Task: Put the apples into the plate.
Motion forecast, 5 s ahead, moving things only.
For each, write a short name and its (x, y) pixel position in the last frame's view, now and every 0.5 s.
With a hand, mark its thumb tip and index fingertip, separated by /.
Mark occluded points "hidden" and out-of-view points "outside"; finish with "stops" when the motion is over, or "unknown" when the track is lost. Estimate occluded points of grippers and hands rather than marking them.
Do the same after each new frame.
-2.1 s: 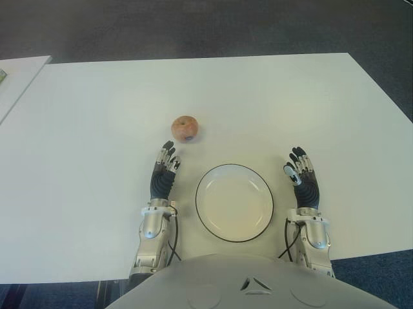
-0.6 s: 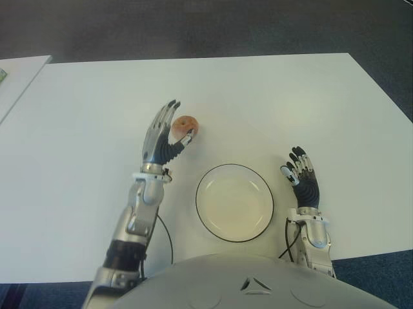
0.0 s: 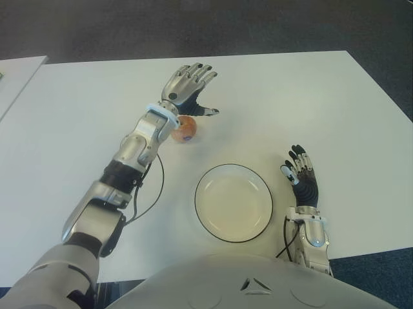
left robot hand: (219, 112)/(216, 73) (212, 117)/(214, 84) (210, 123)/(212, 93) (209, 126)/(210, 97) (210, 127)/(210, 99) (211, 127)/(211, 100) (210, 126)/(209, 99) (205, 126)/(204, 99) (200, 129)/(199, 102) (198, 134)/(197, 106) (197, 138)/(196, 110)
right robot hand: (282, 166)/(297, 145) (285, 167)/(300, 145) (284, 168)/(301, 145) (282, 169)/(300, 145) (283, 166)/(301, 143) (284, 163)/(303, 141) (286, 161)/(304, 140) (286, 160)/(305, 138) (287, 160)/(305, 138) (289, 161)/(307, 138) (292, 161)/(310, 139)

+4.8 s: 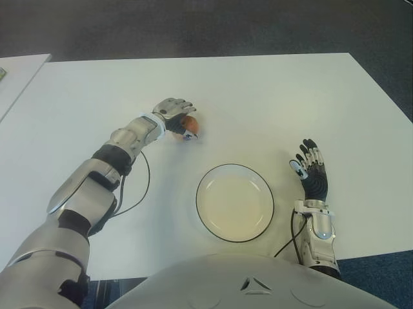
red apple: (185, 129) (185, 129) (185, 128) (187, 128) (190, 128) (191, 128) (191, 128) (191, 128) (190, 127) (186, 125) (188, 104)
left robot hand: (197, 137)/(196, 109) (197, 140)/(196, 112) (198, 142)/(197, 113) (201, 143)/(199, 114) (205, 143)/(203, 115) (205, 143)/(202, 118) (207, 143)/(202, 119) (207, 142)/(201, 118) (208, 140)/(200, 117) (204, 138)/(195, 115) (207, 121)/(198, 92)
right robot hand: (291, 161)/(309, 139) (293, 162)/(311, 140) (297, 162)/(313, 141) (300, 162)/(316, 142) (303, 163)/(319, 143) (304, 164)/(319, 144) (307, 164)/(321, 144) (309, 163)/(322, 144) (310, 162)/(324, 144) stops

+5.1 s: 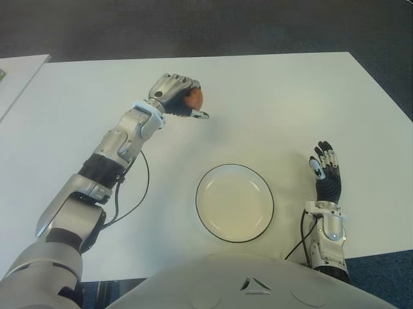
red apple: (189, 98) (204, 109) (216, 127) (223, 156) (230, 185) (228, 197) (225, 203) (225, 204) (229, 198) (228, 194) (228, 193)
left robot hand: (208, 117)/(199, 87) (223, 130)/(216, 96) (233, 152)/(229, 114) (237, 183)/(238, 144) (241, 215)/(247, 173) (235, 229)/(245, 187) (231, 235)/(243, 195) (230, 236)/(243, 196) (236, 230)/(247, 189) (236, 225)/(245, 184) (238, 222)/(249, 179)
right robot hand: (311, 160)/(325, 141) (308, 160)/(323, 141) (308, 160)/(323, 141) (305, 160)/(321, 142) (303, 160)/(320, 143) (301, 161)/(319, 142) (301, 161)/(319, 142) (300, 161)/(318, 142) (298, 160)/(317, 142) (296, 159)/(315, 141) (296, 159)/(314, 141)

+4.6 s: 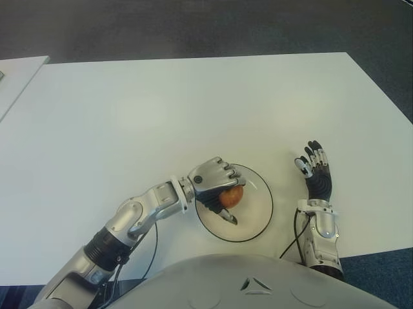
red apple: (228, 193) (228, 193) (228, 192) (224, 194) (221, 193) (217, 192) (220, 186) (224, 178) stops
left robot hand: (236, 224)/(245, 183) (239, 222)/(250, 177) (241, 220)/(256, 171) (243, 216)/(258, 166) (243, 210)/(255, 160) (243, 205)/(253, 154) (215, 185)/(214, 147) (181, 162)/(166, 141) (180, 168)/(169, 148) (181, 174)/(172, 154) (186, 178)/(175, 157)
right robot hand: (296, 159)/(314, 140) (296, 159)/(314, 141) (295, 160)/(313, 141) (294, 160)/(312, 141) (293, 160)/(311, 141) (291, 161)/(309, 141) (289, 165)/(306, 144) (286, 170)/(303, 148) (285, 178)/(300, 155) (283, 184)/(298, 161) (281, 186)/(296, 162)

